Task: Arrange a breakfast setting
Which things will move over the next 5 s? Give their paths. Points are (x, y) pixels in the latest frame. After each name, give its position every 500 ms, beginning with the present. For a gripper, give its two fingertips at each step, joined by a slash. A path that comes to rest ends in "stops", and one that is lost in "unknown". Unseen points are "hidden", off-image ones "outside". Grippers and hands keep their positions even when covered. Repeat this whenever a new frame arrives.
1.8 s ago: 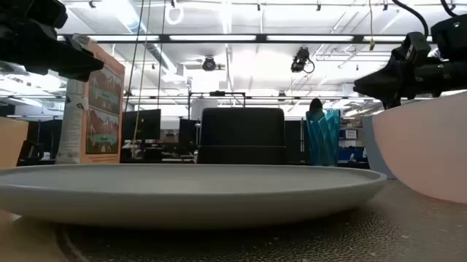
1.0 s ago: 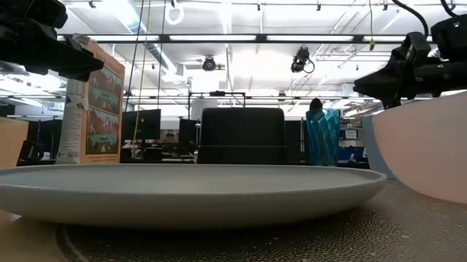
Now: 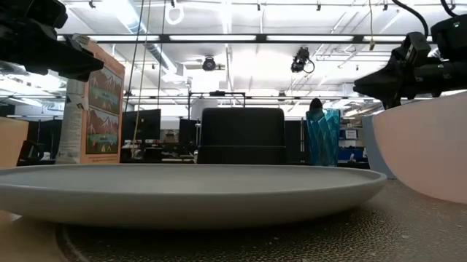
robot's left gripper: (102, 64)/(94, 60) (104, 56)/(96, 52) (107, 27)/(100, 18) outside (74, 55)/(76, 52) (49, 81)/(56, 81) (59, 85)/(78, 89) (59, 84)/(79, 87) (64, 90)/(88, 94) (81, 93)/(102, 97) (89, 106)/(107, 109)
robot's right gripper: (353, 83)/(352, 89) (351, 84)/(351, 89) (352, 65)/(351, 70) (355, 52)/(353, 57) outside/(383, 2) (378, 2)/(376, 7) (371, 2)/(369, 6) outside/(369, 4) outside outside/(366, 3) (363, 5)/(359, 9)

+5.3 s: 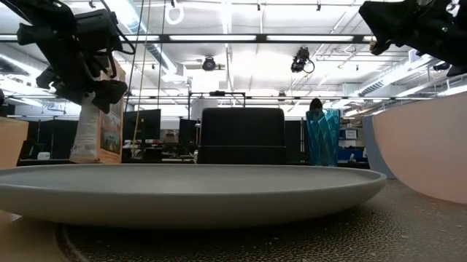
orange cereal box: (98, 107) (98, 107) (98, 107) (98, 108) (98, 107) (101, 105) (110, 102) (118, 98) (128, 94) (146, 85) (170, 68)
robot's left gripper: (91, 107)/(108, 110) (90, 106)/(106, 110) (92, 122)/(101, 124) (86, 127)/(104, 131) (85, 141)/(104, 144) (87, 141)/(101, 144) (93, 127)/(103, 130) (96, 120)/(107, 121) (96, 116)/(103, 112) (103, 103)/(102, 98) (116, 84)/(113, 78)
robot's right gripper: (362, 6)/(358, 11) (362, 6)/(358, 11) (362, 7)/(358, 11) (361, 7)/(358, 12) (361, 7)/(358, 12) (361, 8)/(358, 12) (359, 11)/(356, 16) (359, 12)/(356, 16) (359, 12)/(356, 16) (358, 13)/(354, 18) (350, 24)/(347, 29)

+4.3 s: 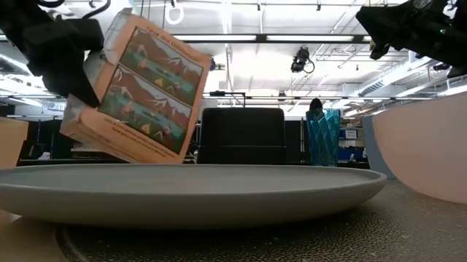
orange cereal box: (137, 91) (162, 74) (187, 57) (207, 58) (216, 69) (230, 63) (251, 48) (272, 32) (274, 35) (266, 52) (270, 52)
robot's left gripper: (97, 108)/(98, 103) (108, 100)/(105, 95) (127, 60)/(121, 54) (139, 49)/(129, 42) (140, 49)/(129, 42) (137, 26)/(121, 18) outside outside outside (163, 7)/outside (170, 7)/outside
robot's right gripper: (359, 12)/(355, 16) (352, 22)/(349, 26) (343, 37)/(340, 40) (332, 62)/(331, 66) (340, 46)/(337, 51) (337, 41)/(335, 45) (344, 13)/(342, 19) (372, 8)/(368, 15) (386, 5)/(381, 13) outside outside

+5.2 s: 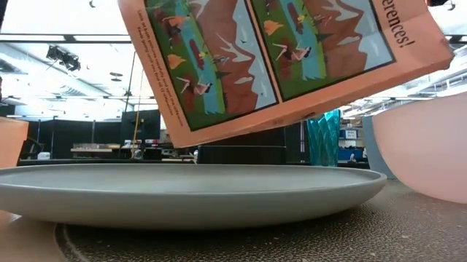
orange cereal box: (274, 51) (280, 55) (285, 60) (288, 66) (290, 71) stops
robot's left gripper: (172, 6)/outside (179, 12)/outside (182, 15)/(167, 0) (195, 20)/outside (194, 19)/(173, 2) (159, 40)/(144, 25) (146, 64)/(132, 48) (146, 21)/outside (135, 89)/(118, 72) (171, 98)/(149, 79) (176, 82)/(157, 64)
robot's right gripper: outside outside outside (357, 1)/(357, 1) (358, 5)/(358, 5) (360, 4)/(360, 4) (362, 2)/(361, 3) (363, 4)/(363, 5) stops

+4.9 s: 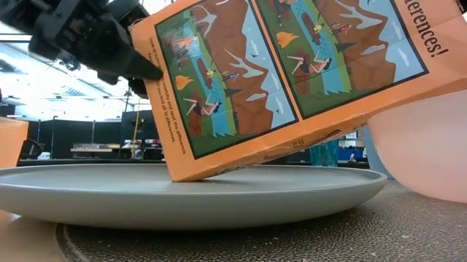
orange cereal box: (288, 74) (298, 65) (308, 57) (315, 51) (314, 54) (310, 32) (308, 25) (321, 26) (321, 29) stops
robot's left gripper: (176, 91)/(158, 75) (177, 66)/(158, 46) (178, 52)/(160, 33) (197, 43)/(184, 29) (199, 31)/(186, 16) outside outside outside outside stops
robot's right gripper: (363, 7)/(363, 7) (363, 7)/(363, 7) outside outside outside outside outside outside outside outside outside

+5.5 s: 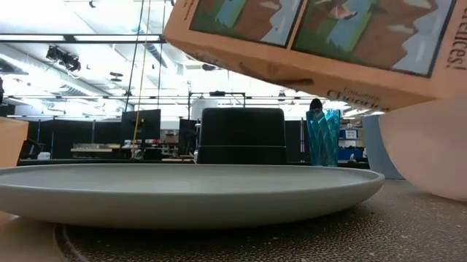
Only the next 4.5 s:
orange cereal box: (318, 31) (333, 35) (333, 38) (334, 34) (333, 32) (331, 36) (330, 32) (326, 24) (324, 25) (321, 28)

